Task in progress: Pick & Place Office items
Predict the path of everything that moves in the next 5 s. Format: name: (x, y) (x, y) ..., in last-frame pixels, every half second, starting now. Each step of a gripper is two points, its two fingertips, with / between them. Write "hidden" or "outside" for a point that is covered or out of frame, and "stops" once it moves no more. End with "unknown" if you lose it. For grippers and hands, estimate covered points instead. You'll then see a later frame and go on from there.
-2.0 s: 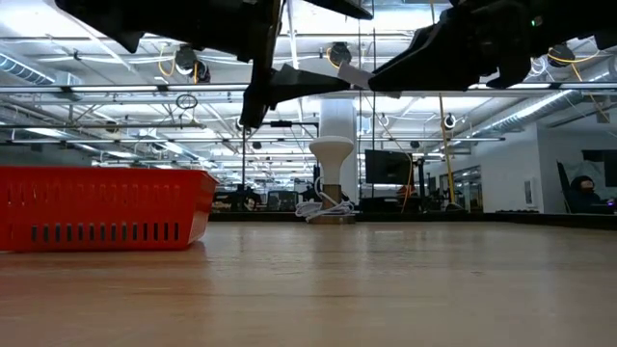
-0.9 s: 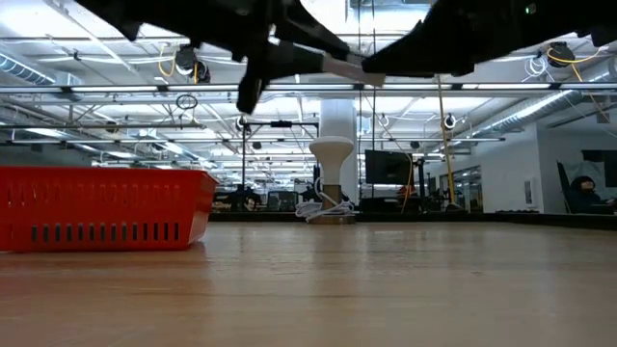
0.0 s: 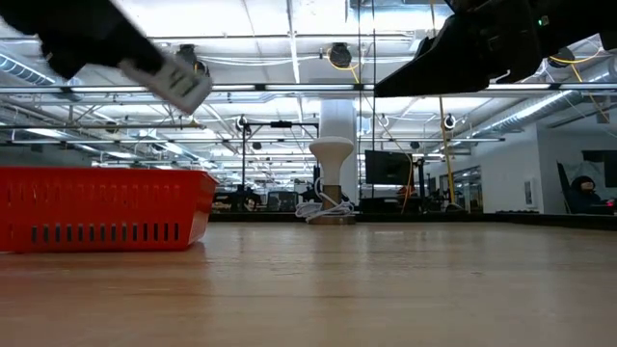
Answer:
white digital timer: (166, 77) (138, 139) (129, 141) (121, 133) (132, 170) (143, 200) hidden hidden hidden hidden hidden
robot's left gripper: (168, 64)/(169, 56) (128, 143)/(129, 136) (132, 136)/(133, 126) (124, 124)/(123, 112) (143, 147)/(146, 134) (174, 126)/(184, 91) outside (204, 59)/(201, 35) (163, 86)/(159, 65) (151, 91)/(149, 75) (151, 97)/(149, 83)
robot's right gripper: (378, 91)/(375, 93) (378, 91)/(375, 92) (391, 106)/(385, 105) (398, 113)/(392, 112) (399, 114)/(392, 113) (408, 83)/(400, 85) outside (482, 29)/(471, 42) (500, 19)/(488, 36) (514, 48)/(501, 64) (516, 55)/(498, 73)

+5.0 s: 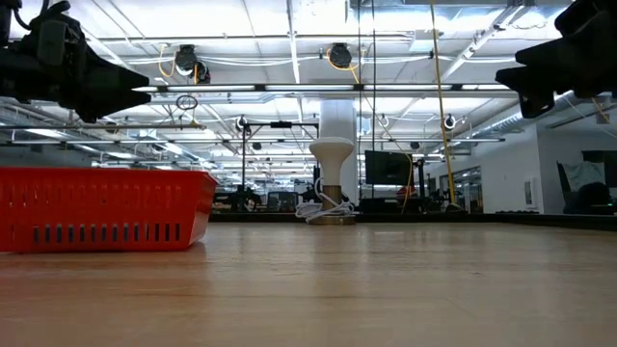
robot's right gripper: (516, 55)/(498, 73) (515, 77)/(494, 91) (511, 88)/(491, 101) stops

